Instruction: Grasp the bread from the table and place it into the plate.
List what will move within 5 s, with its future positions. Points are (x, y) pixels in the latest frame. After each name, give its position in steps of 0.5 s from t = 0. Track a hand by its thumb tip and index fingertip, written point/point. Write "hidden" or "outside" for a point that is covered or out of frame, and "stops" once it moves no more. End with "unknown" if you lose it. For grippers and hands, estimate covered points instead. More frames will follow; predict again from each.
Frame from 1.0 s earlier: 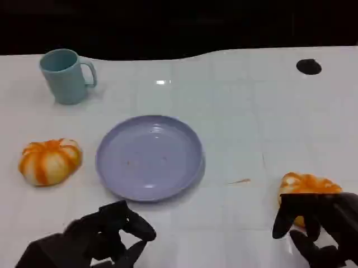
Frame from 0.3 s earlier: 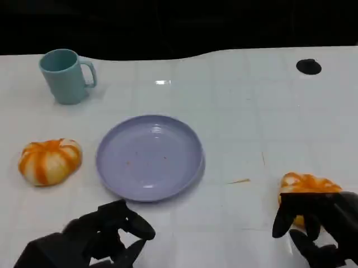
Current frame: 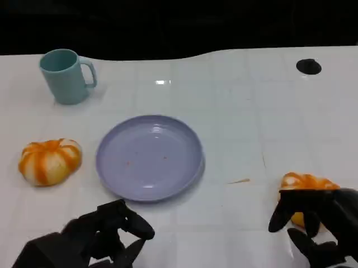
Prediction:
orange-striped bread roll: (310, 200) (310, 200) (310, 200) (310, 200) (310, 200) (307, 195) (303, 186) (298, 176) (274, 164) (242, 155) (200, 148)
right black robot hand: (289, 229)/(271, 229) (288, 229)/(266, 211) (304, 233)/(274, 171) (305, 240)/(276, 174) (304, 234)/(280, 184) (292, 218)/(282, 176) (286, 208)/(278, 171) (280, 198)/(274, 165) (262, 189)/(253, 156) (231, 182)/(222, 150) (190, 173)/(181, 142)

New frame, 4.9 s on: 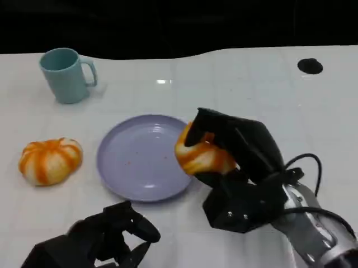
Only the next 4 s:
orange-striped bread roll: (206, 149) (177, 142) (157, 144) (140, 158) (136, 161) stops
right black robot hand: (196, 175)/(187, 144) (168, 166)/(157, 136) (155, 162)/(140, 120) (157, 163)/(143, 113) (180, 180)/(163, 123) (222, 200)/(200, 146) (259, 213)/(240, 191) (285, 223)/(269, 226) (291, 229)/(276, 233)

